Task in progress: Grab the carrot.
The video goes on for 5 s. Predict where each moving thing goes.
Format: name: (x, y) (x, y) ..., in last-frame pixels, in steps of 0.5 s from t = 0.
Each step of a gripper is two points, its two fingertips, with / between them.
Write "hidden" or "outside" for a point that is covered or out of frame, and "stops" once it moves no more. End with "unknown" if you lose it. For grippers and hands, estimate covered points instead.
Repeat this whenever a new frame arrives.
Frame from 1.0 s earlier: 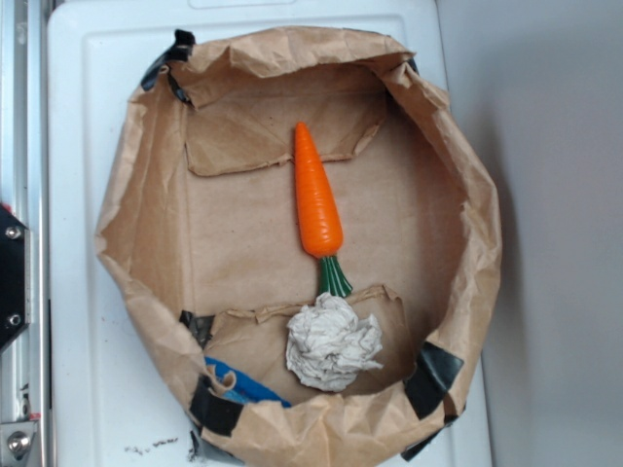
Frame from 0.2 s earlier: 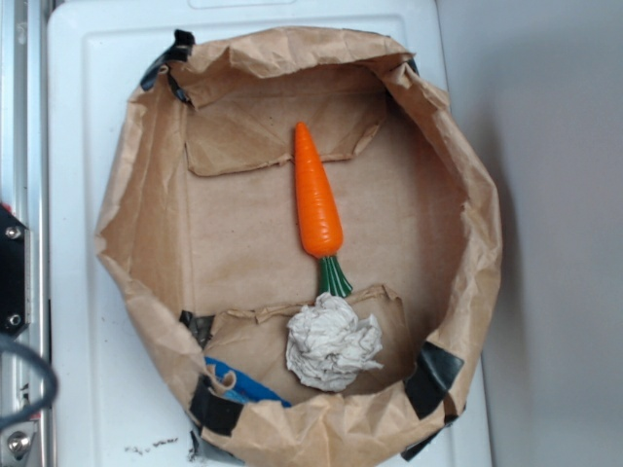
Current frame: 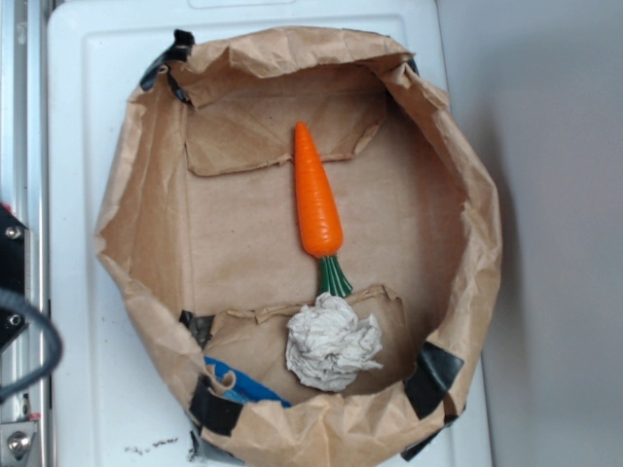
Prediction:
orange toy carrot: (320, 211) (320, 211) (320, 211) (320, 211) (320, 211) (320, 211) (320, 211) (320, 211) (316, 211) (311, 212) (306, 216)
crumpled white paper ball: (332, 342) (332, 342) (332, 342) (332, 342) (332, 342) (332, 342) (332, 342) (332, 342) (332, 342) (331, 341) (337, 355)
robot's right gripper: outside (89, 186)/(100, 323) (87, 185)/(98, 323) (180, 185)/(200, 314) (300, 187)/(304, 298) (293, 175)/(285, 279) (304, 172)/(289, 274) (343, 177)/(286, 250) (339, 181)/(275, 239) (329, 198)/(268, 247) (326, 207)/(279, 245)

